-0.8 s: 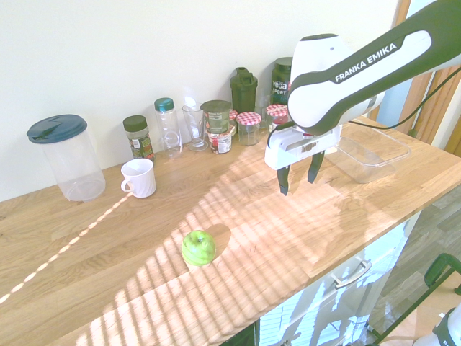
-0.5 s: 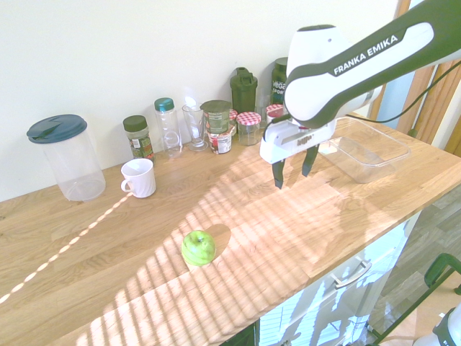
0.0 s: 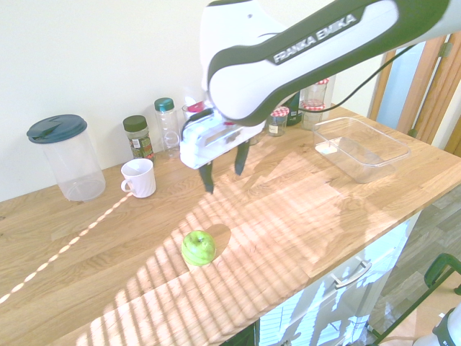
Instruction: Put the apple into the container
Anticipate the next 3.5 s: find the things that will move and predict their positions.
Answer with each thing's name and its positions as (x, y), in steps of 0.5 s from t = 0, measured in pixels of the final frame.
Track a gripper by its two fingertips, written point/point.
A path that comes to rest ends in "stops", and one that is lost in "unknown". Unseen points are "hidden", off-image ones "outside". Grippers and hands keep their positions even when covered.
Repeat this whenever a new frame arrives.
green apple: (198, 248) (198, 248) (199, 248) (199, 242) (215, 202) (301, 136) (366, 133) (375, 138)
robot gripper: (211, 192)/(238, 174) (181, 248)/(204, 220) (186, 261)/(206, 232) (191, 262)/(210, 234) (205, 219)/(225, 195) (288, 148)/(312, 134) (352, 143)/(376, 133) (361, 148)/(384, 138)

